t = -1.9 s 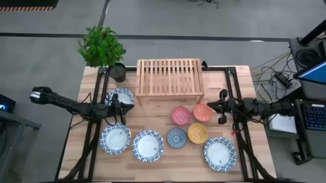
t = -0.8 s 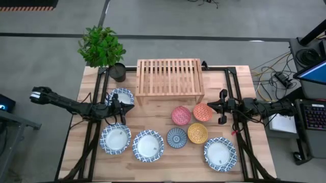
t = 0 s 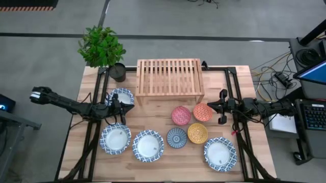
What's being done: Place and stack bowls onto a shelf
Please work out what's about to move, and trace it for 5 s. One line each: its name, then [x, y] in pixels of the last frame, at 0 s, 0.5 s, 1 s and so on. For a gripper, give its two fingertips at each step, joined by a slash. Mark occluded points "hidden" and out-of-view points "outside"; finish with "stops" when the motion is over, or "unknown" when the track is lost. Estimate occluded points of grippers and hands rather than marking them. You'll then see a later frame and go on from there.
robot's left gripper: [134, 106]/[134, 106] [134, 106]/[134, 106] [134, 106]/[134, 106] [134, 106]/[134, 106] [134, 102]/[134, 102] [133, 100]/[133, 100] [137, 111]/[137, 111] [145, 122]/[145, 122] [161, 135]/[161, 135] [170, 143]/[170, 143] [174, 145]/[174, 147]
robot's right gripper: [206, 106]/[206, 106] [206, 106]/[206, 106] [206, 106]/[206, 106] [206, 106]/[206, 106] [208, 101]/[208, 101] [212, 95]/[212, 95] [209, 96]/[209, 96] [206, 97]/[206, 97] [205, 100]/[205, 100] [205, 105]/[205, 105] [209, 111]/[209, 111]

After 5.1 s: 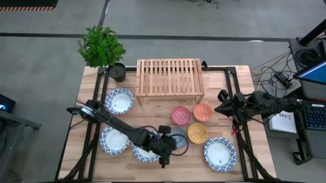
blue striped bowl: [177, 138] [177, 138] [177, 138] [176, 138] [177, 137] [174, 130] [171, 110] [158, 81] [150, 76] stops
robot's left gripper: [175, 144]/[175, 148] [177, 144]/[177, 152] [176, 145]/[176, 152] [176, 149]/[176, 149] [176, 148]/[176, 148] [172, 139]/[172, 139] [168, 120]/[168, 120] [160, 92]/[160, 92] [153, 85]/[153, 85] [154, 82]/[154, 82] [155, 82]/[155, 83]

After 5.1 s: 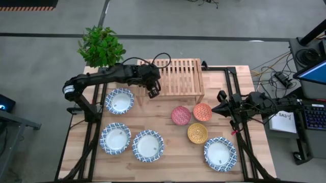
robot's left gripper: [155, 82]/[155, 83] [155, 83]/[155, 84] [154, 80]/[156, 85] [158, 77]/[159, 82] [149, 98]/[149, 101] [135, 107]/[135, 110] [128, 103]/[128, 105] stops
robot's right gripper: [208, 112]/[208, 112] [208, 112]/[208, 112] [208, 112]/[208, 112] [207, 113]/[207, 112] [202, 112]/[202, 112] [194, 110]/[194, 109] [185, 111]/[185, 111] [186, 112]/[186, 112] [192, 117]/[192, 117] [185, 120]/[186, 120] [178, 127]/[178, 127]

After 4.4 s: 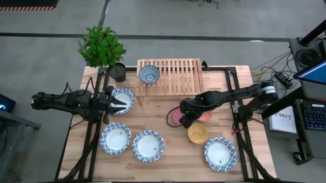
pink patterned bowl: [181, 115] [181, 115] [181, 115] [181, 115] [180, 115] hidden [157, 100] [155, 87] [152, 70] stops
robot's right gripper: [187, 119]/[187, 119] [179, 126]/[179, 126] [176, 126]/[177, 123] [175, 127]/[176, 124] [174, 126]/[174, 126] [171, 124]/[171, 124] [158, 116]/[158, 116] [154, 90]/[154, 90] [152, 79]/[152, 79] stops

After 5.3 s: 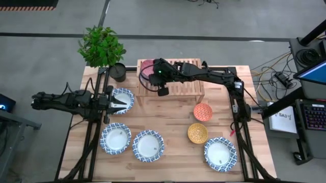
robot's right gripper: [152, 79]/[152, 77] [152, 80]/[152, 77] [153, 80]/[152, 77] [153, 80]/[153, 77] [153, 79]/[153, 76] [153, 78]/[153, 75] [152, 76]/[152, 73] [144, 76]/[145, 74] [139, 75]/[139, 75] [143, 76]/[143, 76] [143, 77]/[143, 77]

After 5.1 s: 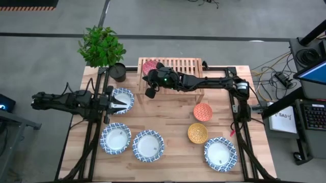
robot's left gripper: [127, 105]/[127, 108] [127, 105]/[127, 108] [127, 105]/[127, 108] [127, 105]/[127, 108] [129, 100]/[129, 102] [129, 116]/[130, 117] [128, 113]/[128, 115] [127, 111]/[127, 114] [129, 110]/[129, 111] [125, 107]/[127, 114] [124, 110]/[125, 113]
robot's right gripper: [143, 77]/[143, 77] [143, 66]/[143, 66] [142, 71]/[142, 71] [144, 72]/[144, 72] [168, 93]/[168, 93] [179, 104]/[179, 104] [179, 105]/[179, 105] [180, 107]/[180, 107] stops

